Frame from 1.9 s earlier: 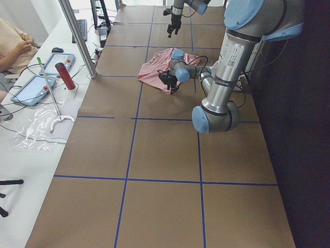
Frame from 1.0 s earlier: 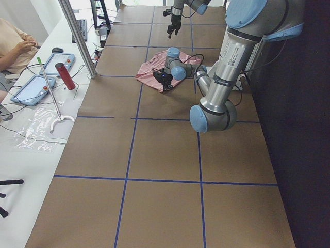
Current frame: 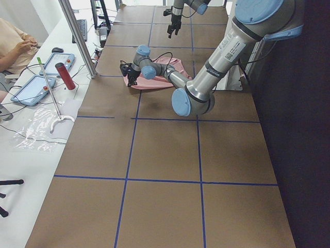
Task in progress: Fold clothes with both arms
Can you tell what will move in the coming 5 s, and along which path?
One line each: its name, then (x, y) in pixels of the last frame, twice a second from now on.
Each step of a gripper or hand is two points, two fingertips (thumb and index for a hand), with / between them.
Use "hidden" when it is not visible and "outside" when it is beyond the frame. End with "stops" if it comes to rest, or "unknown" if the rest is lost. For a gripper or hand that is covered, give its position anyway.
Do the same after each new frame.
pink shirt: (156, 74) (148, 77) stops
human hand on the right: (34, 41)/(38, 45) (33, 41)/(36, 47) (32, 41)/(35, 46) (32, 41)/(35, 45) (31, 40)/(34, 44) (31, 40)/(33, 44) stops
robot's left gripper: (128, 87)/(128, 86) (118, 86)/(118, 86) (122, 85)/(122, 81) (125, 85)/(124, 80) (125, 85)/(124, 80) (126, 84)/(124, 80) (126, 84)/(124, 79) (126, 82)/(125, 78) (126, 81)/(125, 77) (126, 81)/(125, 77) (131, 79)/(129, 74)
robot's right gripper: (170, 39)/(176, 36) (170, 42)/(176, 39) (171, 54)/(177, 51) (172, 64)/(179, 60) (172, 65)/(178, 62) (170, 65)/(175, 63) (170, 66)/(175, 63) (171, 66)/(176, 64) (172, 67)/(176, 65) (175, 66)/(175, 66) (176, 65)/(176, 65)

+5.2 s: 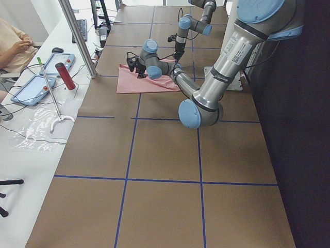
pink shirt: (149, 76) (151, 76) (152, 75) (153, 75) (153, 75) (153, 74) (156, 73) (156, 73) (154, 73) stops
human hand on the left: (25, 41)/(29, 43) (26, 42)/(29, 44) (26, 43)/(29, 45) (25, 42)/(28, 45) (24, 41)/(27, 44) (23, 40)/(26, 43) (23, 40)/(26, 43) (21, 38)/(24, 41) (17, 35)/(21, 38) (15, 34)/(19, 37) (14, 33)/(18, 36)
human hand on the right: (30, 40)/(31, 44) (29, 40)/(31, 44) (29, 39)/(31, 44) (29, 39)/(30, 44) (29, 39)/(30, 44) (30, 39)/(31, 44) (32, 40)/(34, 45) (36, 41)/(39, 46) (39, 42)/(42, 46) stops
robot's left gripper: (139, 78)/(137, 74) (171, 84)/(168, 79) (187, 89)/(183, 84) (187, 89)/(184, 84) (184, 88)/(183, 86) (184, 82)/(183, 82) (186, 66)/(186, 65) (167, 65)/(167, 65) (151, 74)/(151, 74) (131, 86)/(130, 83) (127, 90)/(126, 80)
robot's right gripper: (176, 63)/(176, 63) (178, 60)/(178, 60) (178, 60)/(178, 60) (178, 60)/(178, 60) (178, 60)/(178, 60) (179, 59)/(179, 59) (185, 49)/(185, 49) (165, 47)/(165, 47) (151, 53)/(152, 53) (136, 60)/(138, 59) (128, 50)/(135, 48)

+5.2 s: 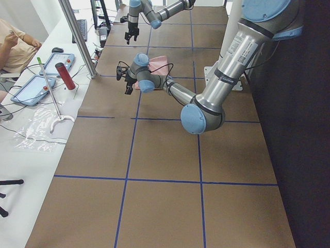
human hand on the left: (13, 33)/(17, 36) (12, 33)/(16, 36) (12, 34)/(15, 36) (13, 34)/(17, 37) (17, 35)/(21, 38) (19, 37)/(23, 39) (22, 38)/(26, 40) stops
human hand on the right: (39, 43)/(40, 48) (33, 32)/(36, 40) (34, 34)/(38, 42) (35, 37)/(39, 43) (33, 37)/(37, 43) (32, 37)/(34, 43) (30, 37)/(32, 42) stops
robot's left gripper: (126, 94)/(126, 82) (118, 116)/(123, 104) (116, 146)/(124, 132) (125, 171)/(133, 153) (140, 187)/(145, 167) (144, 193)/(147, 172) (143, 181)/(146, 162) (144, 175)/(147, 157) stops
robot's right gripper: (128, 45)/(135, 42) (132, 25)/(135, 21) (146, 10)/(146, 5) (158, 6)/(158, 2) (160, 4)/outside (161, 5)/(161, 1) (161, 7)/(161, 3) stops

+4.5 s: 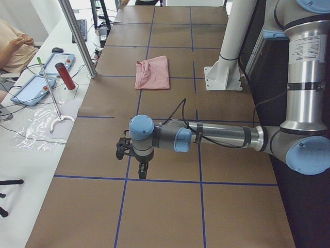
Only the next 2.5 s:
robot's left gripper: (144, 175)/(147, 157) (144, 175)/(148, 157) (145, 176)/(148, 158) (147, 176)/(151, 158) (155, 182)/(160, 163) (164, 185)/(167, 167)

